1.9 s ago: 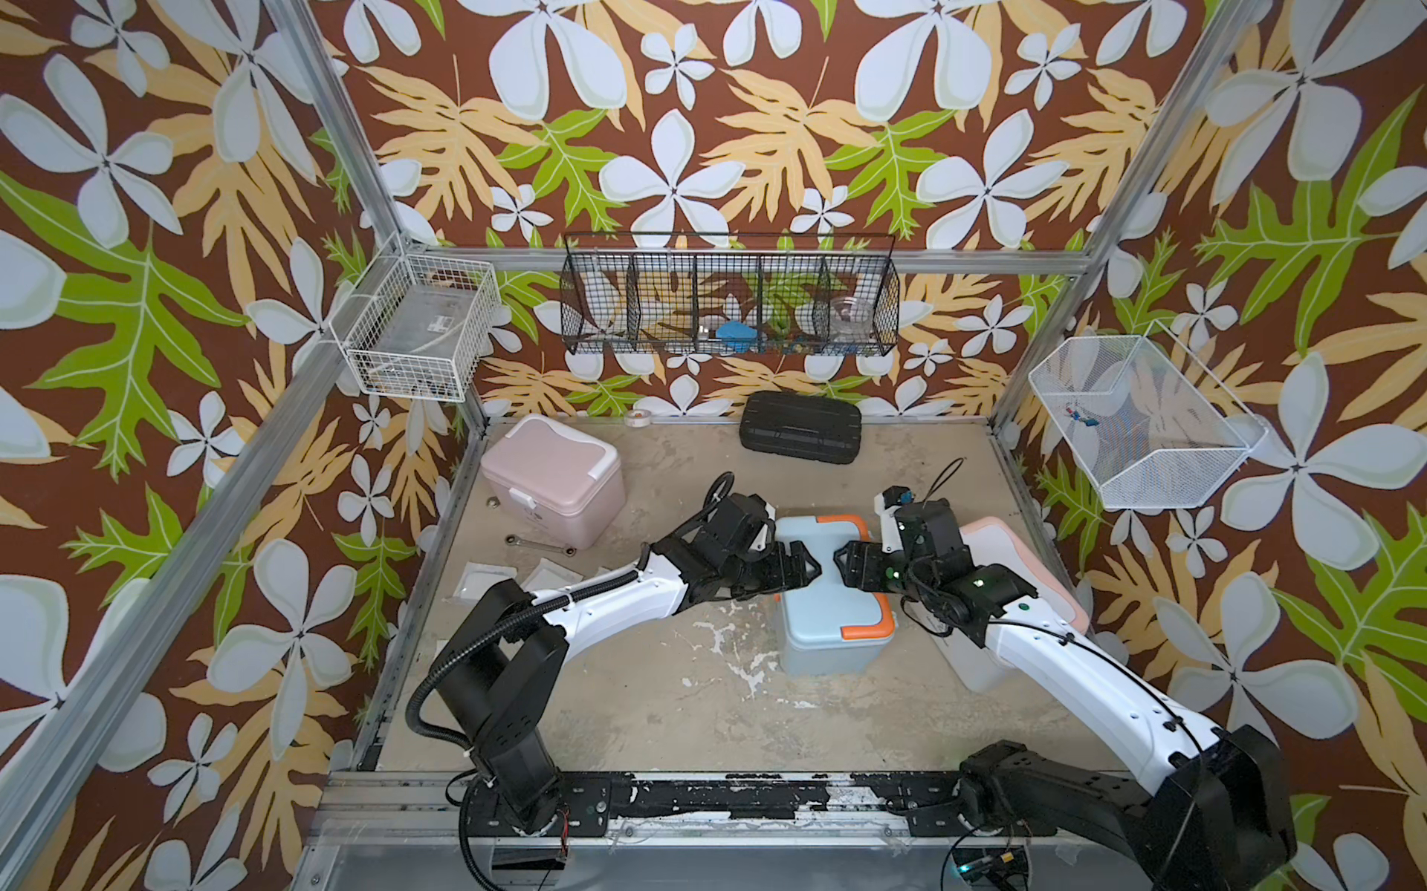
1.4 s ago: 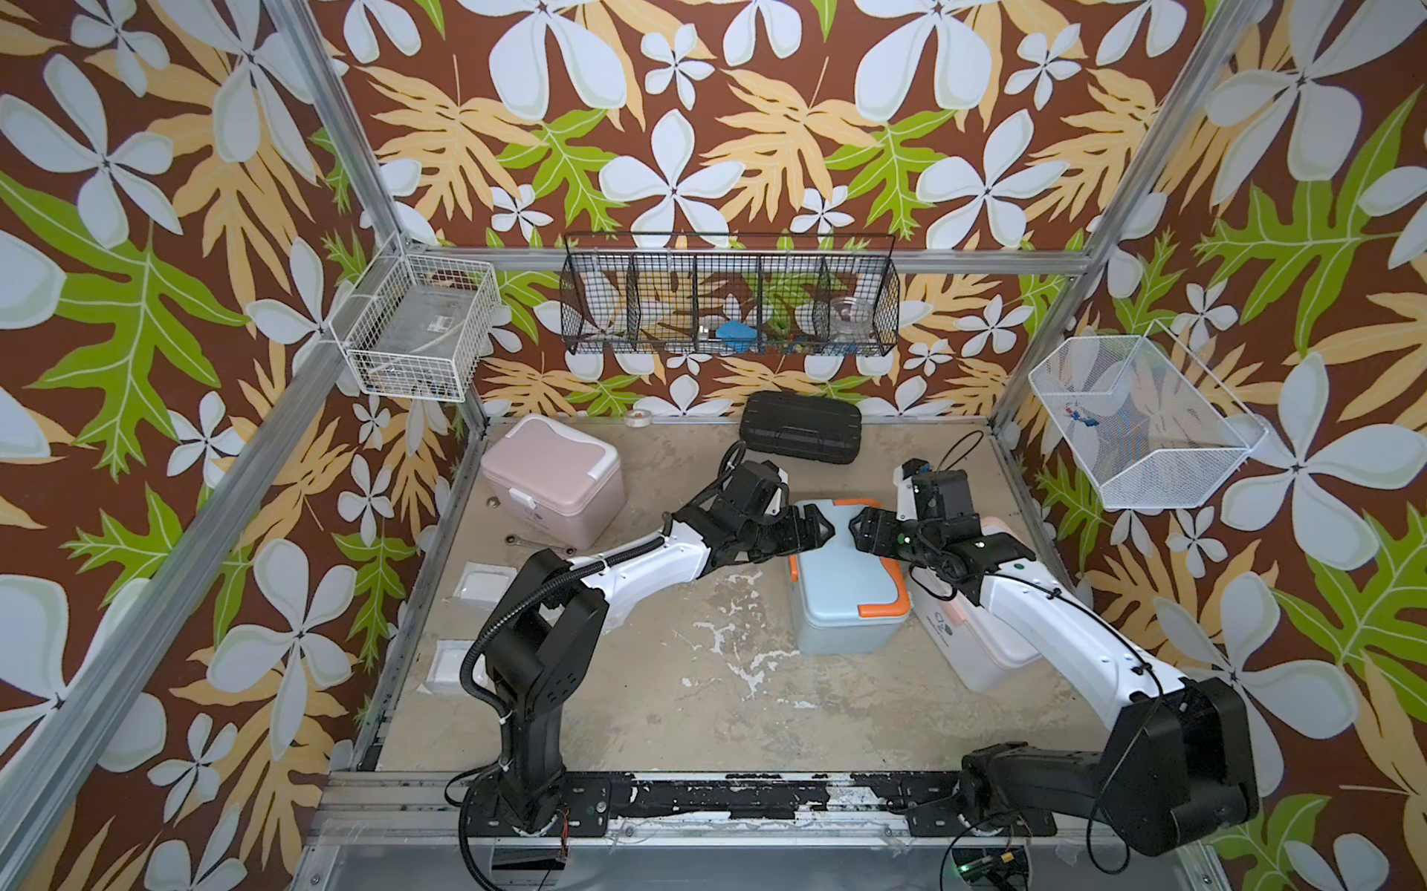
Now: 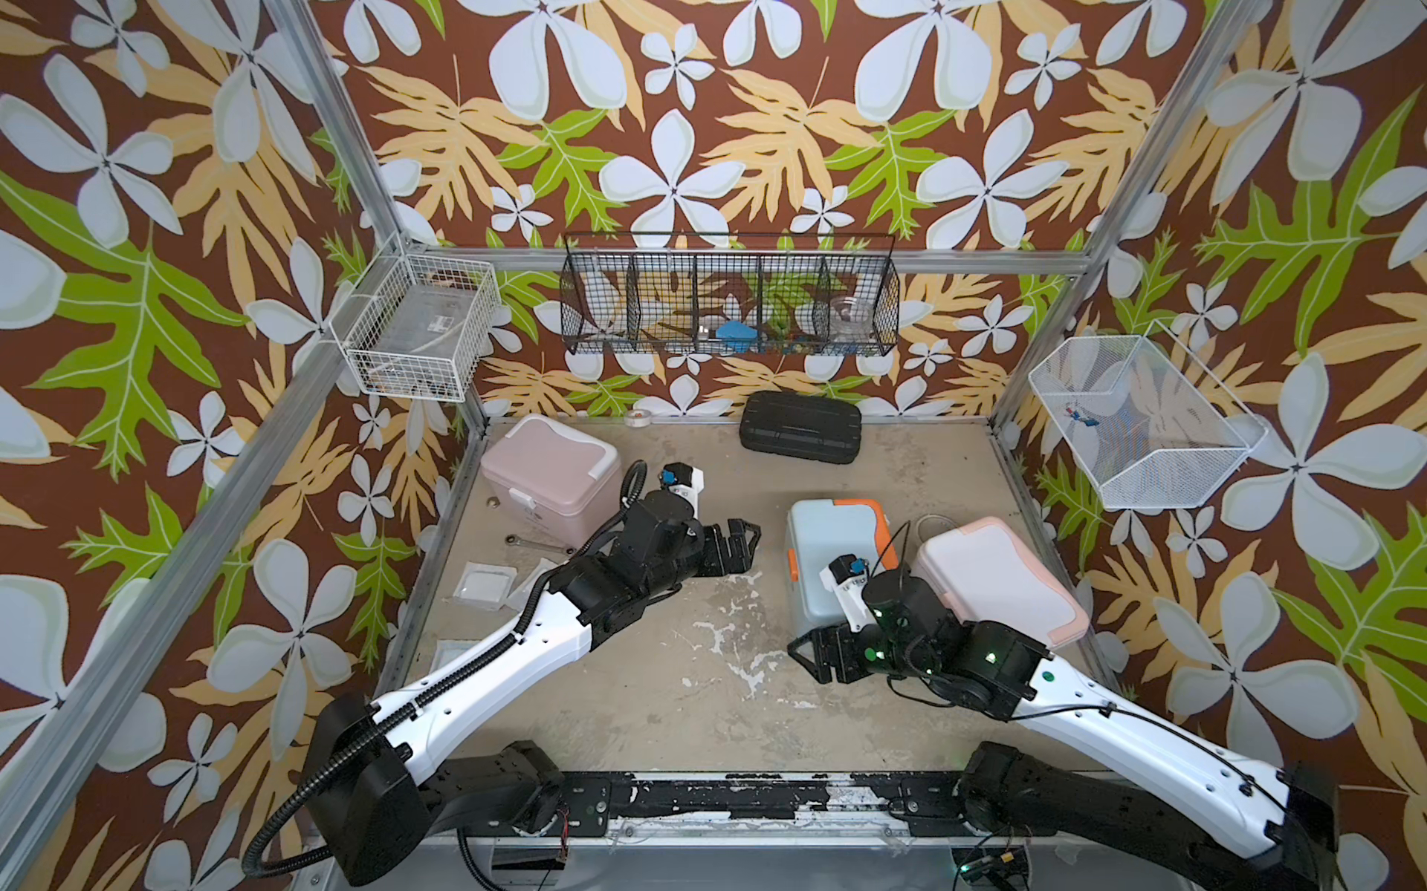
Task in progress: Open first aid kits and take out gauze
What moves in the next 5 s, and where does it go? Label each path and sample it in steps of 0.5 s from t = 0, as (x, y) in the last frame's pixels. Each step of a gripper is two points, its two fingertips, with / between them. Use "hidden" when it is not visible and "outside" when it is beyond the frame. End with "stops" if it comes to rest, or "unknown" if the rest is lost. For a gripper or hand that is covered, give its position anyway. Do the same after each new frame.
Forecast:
blue first aid kit with orange trim: (843, 572) (845, 548) (848, 523) (853, 508) (866, 510) stops
pink first aid kit with white handle: (553, 481) (553, 481) (553, 481) (553, 481) (553, 481) (553, 481) (553, 481) (556, 480) (566, 476) (601, 467) (654, 482)
robot's left gripper: (706, 535)/(759, 531) (697, 536)/(751, 532) (733, 526)/(785, 522) (803, 506)/(850, 502) (744, 470)/(795, 464) (570, 475)/(617, 446) (513, 501)/(547, 460) (491, 490)/(520, 448) (505, 485)/(532, 446) (567, 481)/(598, 449) (617, 492)/(654, 467)
robot's right gripper: (789, 649)/(827, 638) (797, 570)/(839, 573) (832, 523)/(873, 533) (858, 535)/(900, 545) (846, 534)/(885, 543) (756, 505)/(792, 506) (661, 462)/(691, 459) (618, 442)/(642, 440) (612, 440)/(633, 441) (618, 446)/(640, 447) (666, 475)/(695, 475)

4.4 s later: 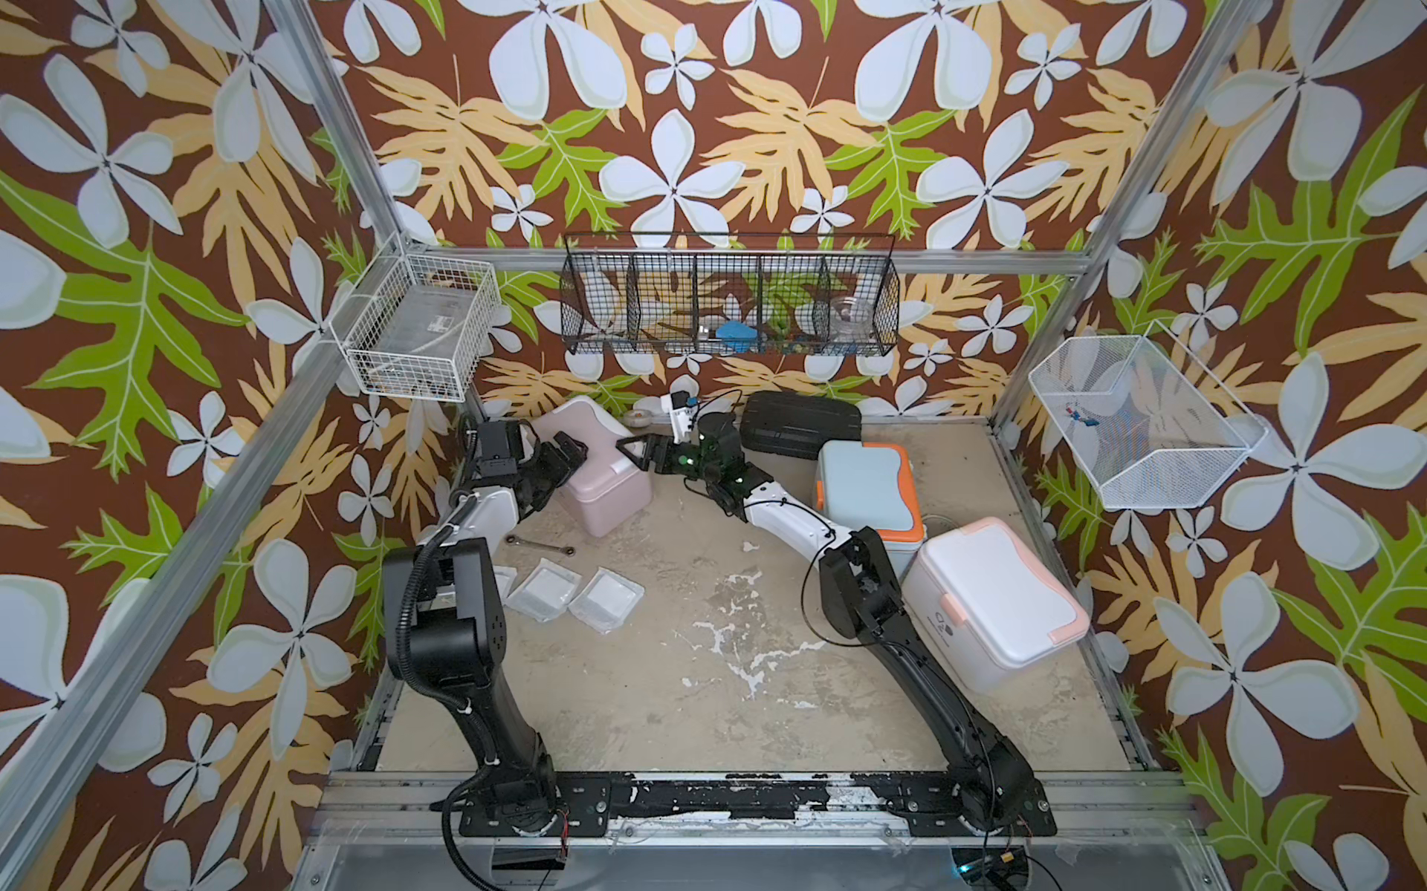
pink first aid kit with white handle: (591, 466) (640, 472) (709, 522) (756, 577) (765, 588) (765, 588) (773, 589) (783, 590) stops
robot's left gripper: (557, 481)/(587, 447) (606, 487)/(642, 461) (670, 538)/(714, 524) (707, 611)/(751, 604) (684, 589)/(729, 577) (696, 588)/(729, 570) (723, 593)/(743, 574) (738, 600)/(755, 582) (724, 596)/(739, 578) (700, 575)/(733, 560) (689, 588)/(735, 582)
robot's right gripper: (614, 444)/(635, 445) (654, 466)/(681, 466) (721, 525)/(754, 522) (773, 606)/(808, 598) (799, 599)/(846, 593) (785, 578)/(827, 571) (784, 578)/(823, 571) (791, 571)/(833, 565) stops

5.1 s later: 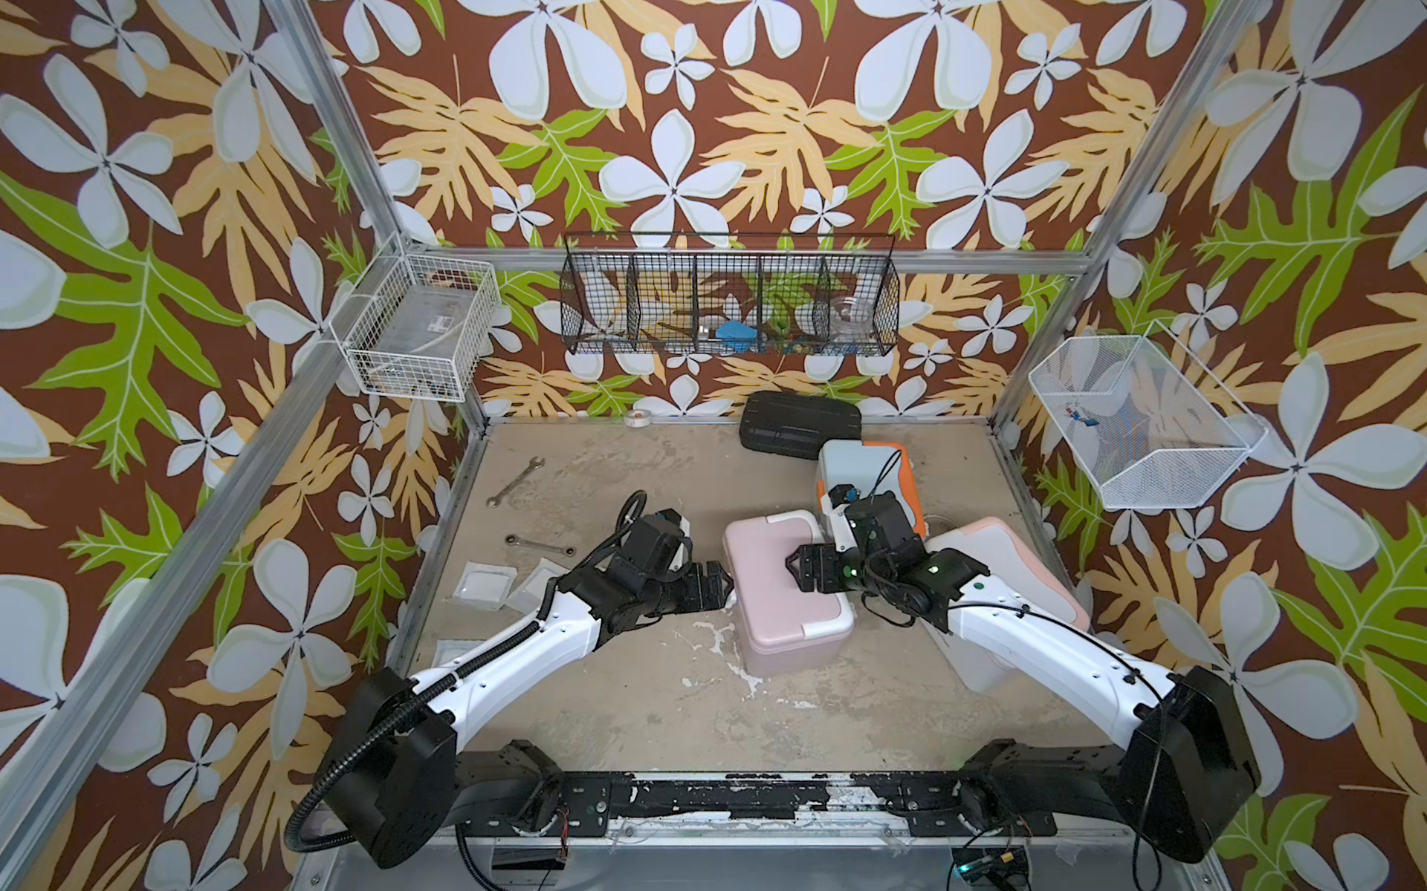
robot's left gripper: (685, 592)/(731, 585) (680, 585)/(725, 577) (706, 583)/(749, 575) (702, 594)/(744, 585) (718, 582)/(757, 571) (711, 575)/(751, 566) (710, 589)/(750, 579) (715, 588)/(756, 578) (720, 587)/(758, 575) (731, 578)/(766, 563) (752, 561)/(785, 546)
robot's right gripper: (791, 566)/(834, 562) (790, 566)/(834, 562) (788, 610)/(824, 603) (792, 593)/(832, 589) (785, 603)/(818, 598) (788, 594)/(823, 591) (787, 595)/(823, 591) (786, 597)/(822, 593) (784, 599)/(819, 598) (791, 587)/(830, 586) (806, 579)/(849, 579)

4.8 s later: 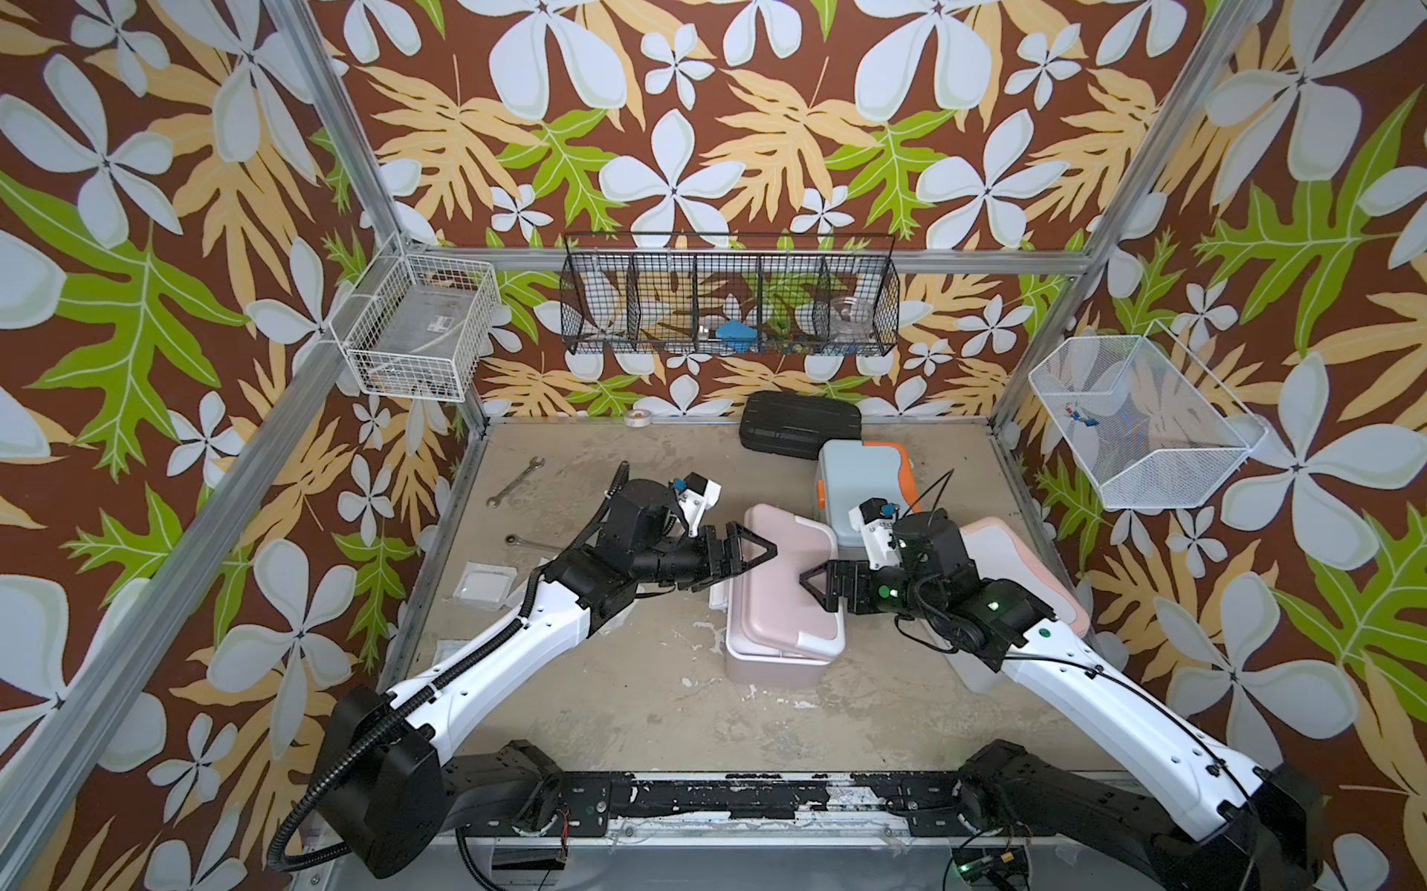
white gauze packet: hidden hidden (796, 572) (793, 574) (787, 575) (781, 576) (771, 580) (767, 581) (767, 581) (770, 580) (780, 577)
robot's left gripper: (743, 565)/(776, 551) (768, 550)/(800, 535) (806, 535)/(842, 522) (866, 541)/(905, 531) (853, 536)/(892, 528) (811, 530)/(848, 521) (742, 541)/(782, 531) (699, 578)/(746, 569) (698, 576)/(747, 567) (692, 591)/(743, 582) (710, 550)/(757, 537)
robot's right gripper: (801, 579)/(844, 578) (833, 561)/(873, 566) (862, 546)/(895, 558) (878, 540)/(912, 552) (875, 543)/(904, 550) (848, 562)/(872, 564) (830, 565)/(849, 568) (830, 563)/(859, 569) (825, 569)/(858, 573) stops

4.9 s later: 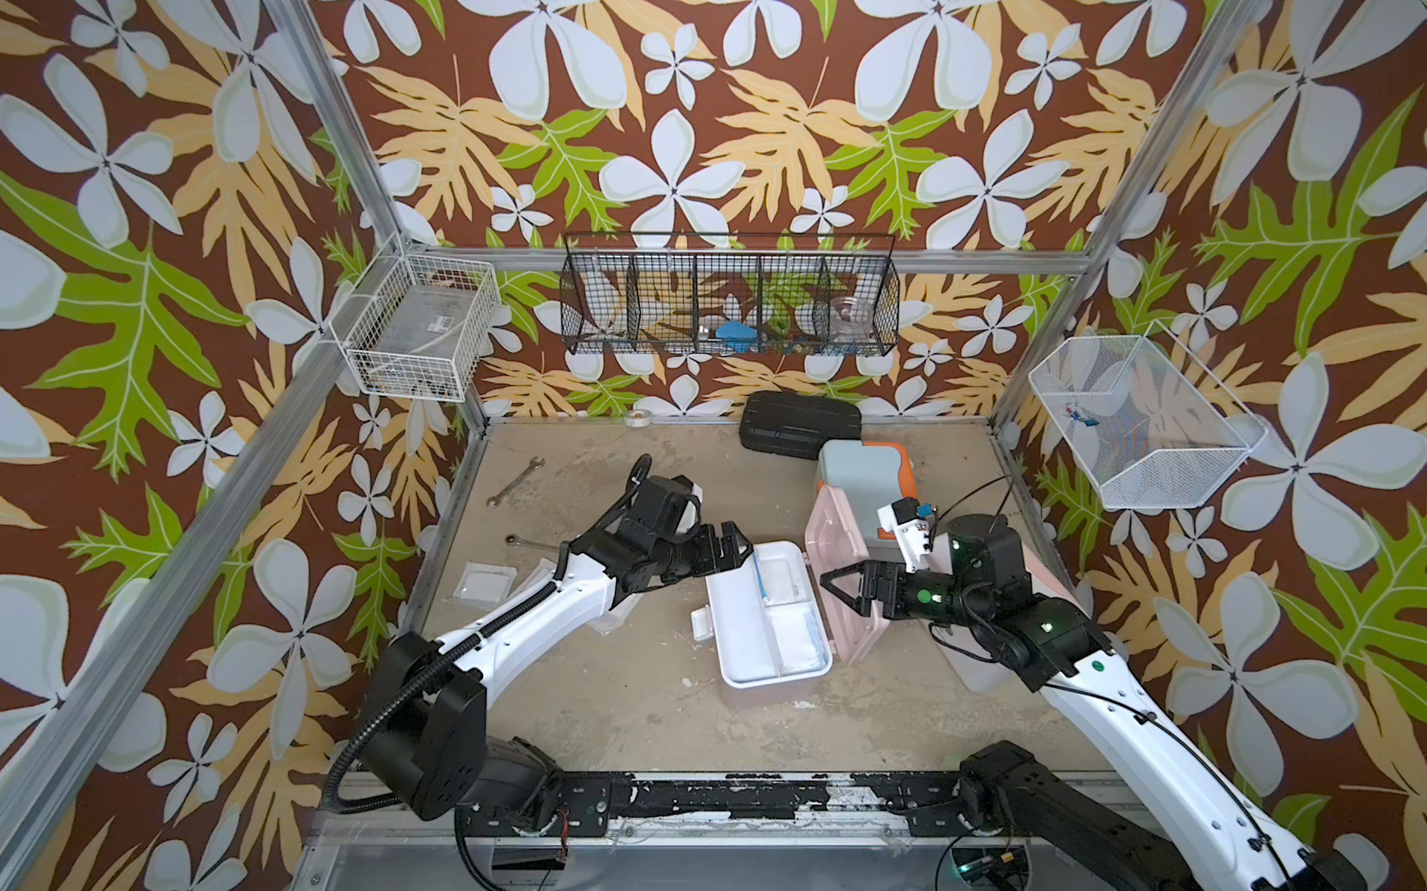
white gauze packet: (780, 577) (780, 577) (771, 575) (767, 575) (767, 573) (767, 560) (745, 514) (664, 495) (594, 502) (568, 511) (564, 512)
robot's left gripper: (705, 561)/(752, 549) (706, 525)/(759, 522) (732, 556)/(773, 563) (736, 565)/(763, 571) (752, 569)/(755, 570) (756, 552)/(758, 553) (741, 502)/(743, 502) (631, 492)/(632, 491) (566, 497)/(567, 495) (545, 524)/(546, 519) (542, 524)/(560, 483)

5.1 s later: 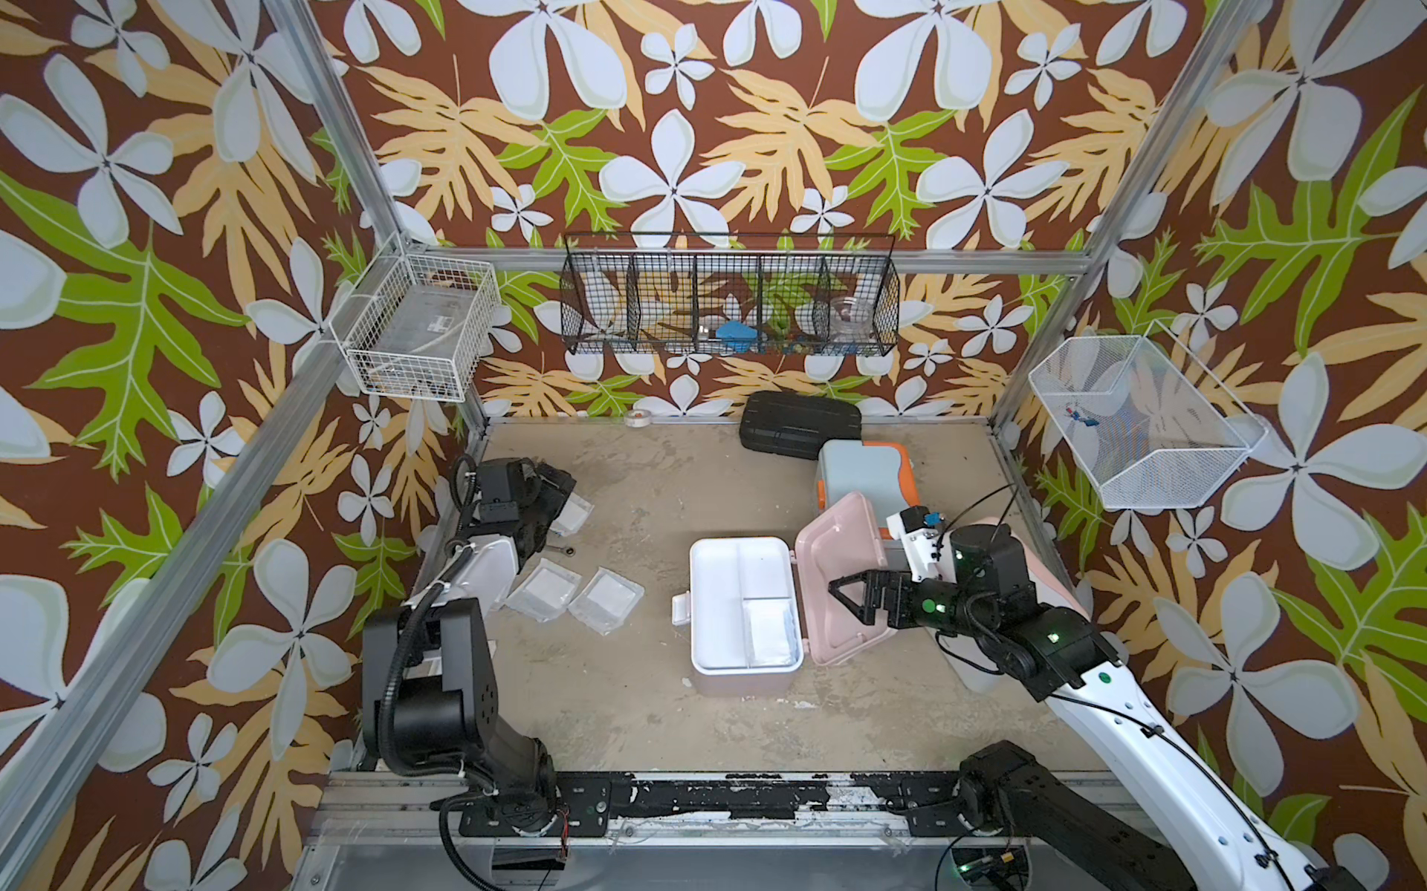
white gauze packet: (769, 630) (769, 630) (769, 630) (769, 630) (770, 629) (769, 608) (693, 508) (652, 495) (632, 511) (627, 532) (622, 532)
robot's left gripper: (546, 519)/(568, 475) (629, 514)/(674, 490) (705, 586)/(753, 586) (729, 620)/(756, 622) (746, 629)/(749, 629) (764, 594)/(766, 594) (681, 492)/(683, 491) (606, 492)/(607, 491) (607, 512)/(608, 511) (602, 535)/(603, 533) (595, 539)/(596, 537)

